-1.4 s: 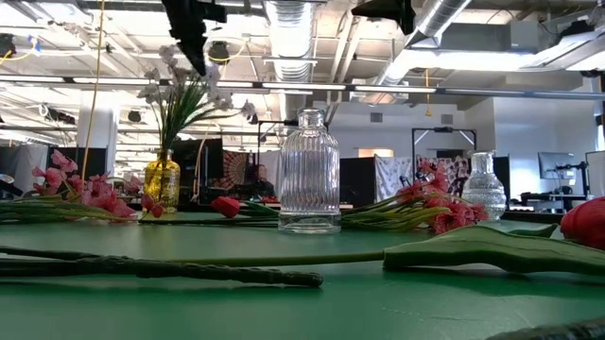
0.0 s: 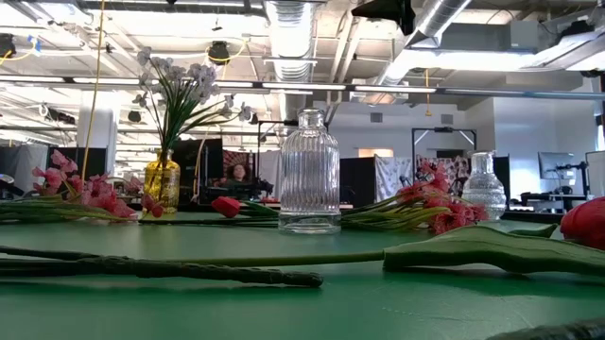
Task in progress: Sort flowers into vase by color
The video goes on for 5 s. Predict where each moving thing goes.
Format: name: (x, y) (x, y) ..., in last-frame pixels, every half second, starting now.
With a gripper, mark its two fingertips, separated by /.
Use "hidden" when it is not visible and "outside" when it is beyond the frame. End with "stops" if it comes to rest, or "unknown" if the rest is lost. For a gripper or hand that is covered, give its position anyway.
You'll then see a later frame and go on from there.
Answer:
white flower bunch: (142, 268) (142, 268) (142, 268) (142, 268) (142, 268) (142, 268) (142, 268) (137, 269) (124, 270) (24, 151) (19, 26)
robot's right gripper: outside/(352, 13) outside/(352, 8) outside/(353, 17) outside/(343, 8) outside outside outside outside outside outside outside

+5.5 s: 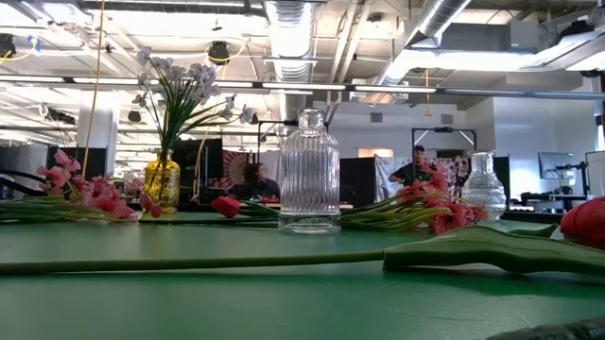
white flower bunch: hidden (189, 6) (193, 7) (194, 9) (222, 9) (257, 9) (272, 10) (216, 11) hidden hidden hidden
robot's right gripper: outside outside (285, 16)/outside (266, 23)/(261, 5) (270, 21)/(269, 21) (264, 18)/(264, 18) outside outside outside outside outside

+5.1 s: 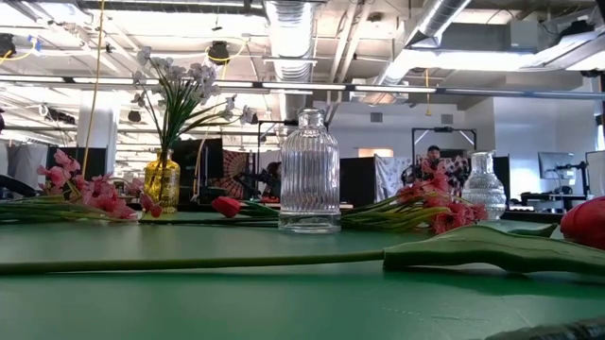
white flower bunch: hidden hidden (218, 14) (190, 25) (184, 28) (173, 31) (163, 33) (143, 33) (123, 33) (131, 27) (129, 24)
robot's left gripper: outside outside outside (197, 34)/(197, 34) (188, 63)/(188, 63) (183, 68)/(183, 68) (172, 66)/(172, 66) (162, 66)/(162, 66) (142, 72)/(142, 72) (156, 54)/(156, 54) (157, 68)/(157, 68)
robot's right gripper: outside outside outside outside outside outside stops

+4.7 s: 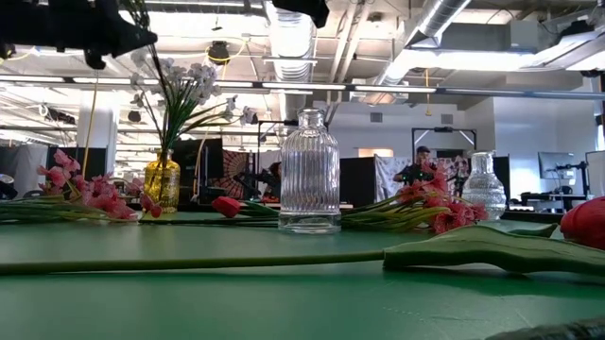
white flower bunch: (142, 24) (120, 24) (109, 26) (106, 29) (117, 37) (132, 47) (150, 66) (161, 83) (165, 91) stops
robot's left gripper: (161, 40)/(161, 40) (140, 64)/(140, 64) (121, 65)/(121, 65) (137, 71)/(137, 71) (141, 77)/(141, 77) (154, 86)/(154, 86) (166, 108)/(166, 108) (169, 134)/(169, 134) (168, 145)/(168, 145) (168, 144)/(171, 144) (162, 141)/(172, 140)

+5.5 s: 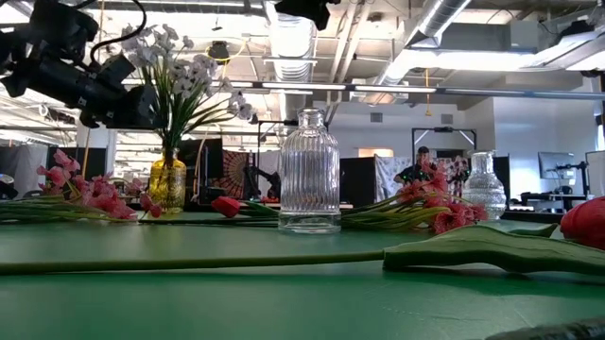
robot's left gripper: (157, 129)/(167, 128) (155, 128)/(164, 125) (153, 105)/(157, 95) (138, 17)/outside outside outside outside outside (194, 92)/(183, 80) (230, 185)/(224, 185) (237, 230)/(232, 232)
robot's right gripper: outside/(278, 6) outside/(278, 6) outside/(278, 5) outside/(276, 2) outside/(277, 5) outside/(311, 33) (355, 13)/(350, 48) (376, 21)/(364, 53) (403, 23)/(391, 57) (413, 8)/(402, 48) (399, 4)/(391, 44)

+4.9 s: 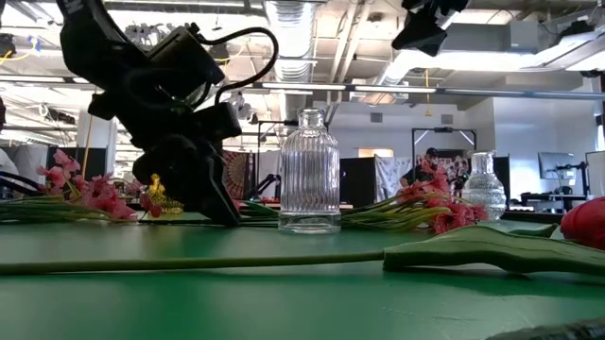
pink flower bunch: (392, 208) (382, 179) (371, 149) (332, 106) (287, 60) (242, 13) (244, 17) (246, 21) (248, 25) (250, 26) hidden
robot's left gripper: (237, 226)/(231, 228) (235, 228)/(235, 228) (255, 170)/(255, 170) (274, 90)/(274, 90) (270, 0)/(270, 0) outside outside (272, 0)/(272, 0) (272, 1)/(272, 1) (274, 12)/(273, 3) (274, 31)/(273, 7)
robot's right gripper: (405, 7)/(396, 47) outside/(375, 38) outside/(360, 33) outside outside/(323, 23) outside outside outside outside outside (382, 33)/(383, 34)

